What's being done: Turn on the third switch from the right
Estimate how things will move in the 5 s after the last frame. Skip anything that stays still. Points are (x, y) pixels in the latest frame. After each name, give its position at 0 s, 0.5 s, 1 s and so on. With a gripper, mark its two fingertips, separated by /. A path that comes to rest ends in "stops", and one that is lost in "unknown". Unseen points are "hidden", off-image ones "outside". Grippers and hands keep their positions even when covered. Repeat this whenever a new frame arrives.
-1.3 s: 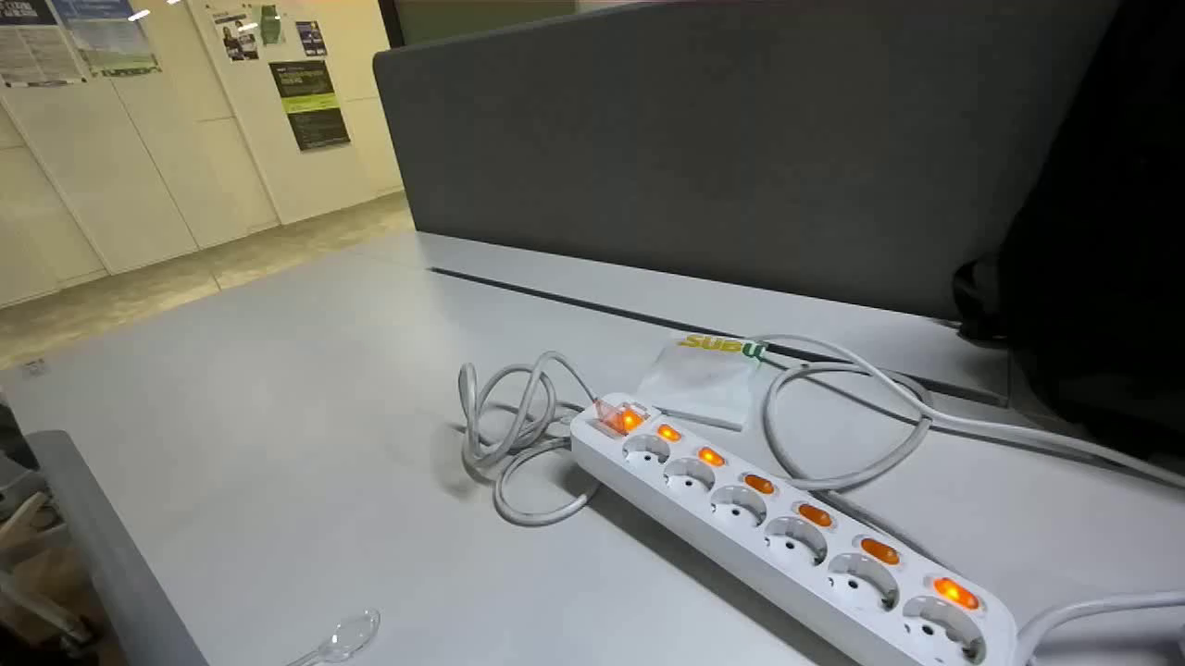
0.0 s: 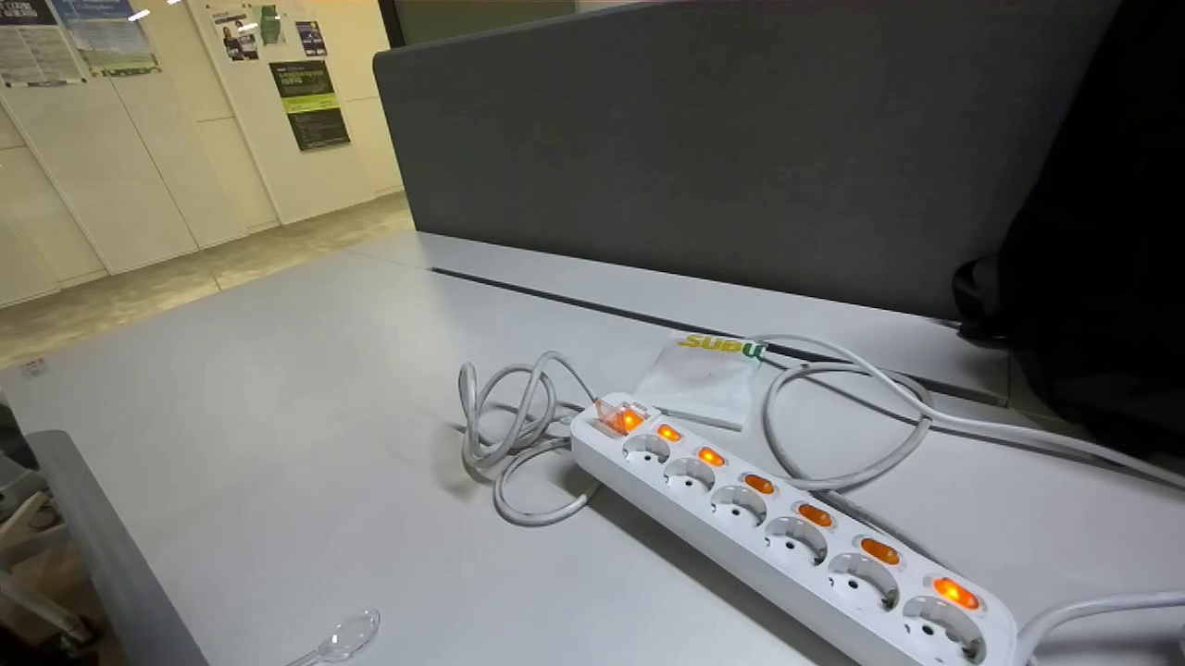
black two-finger gripper: outside outside (744, 292)/(817, 324) (804, 348)/(844, 364) (851, 405)/(864, 408) (822, 467)/(835, 471) (823, 484)/(835, 487) (823, 500)/(835, 504) (823, 517)/(834, 521) (819, 529)/(830, 533) (820, 527)/(831, 531)

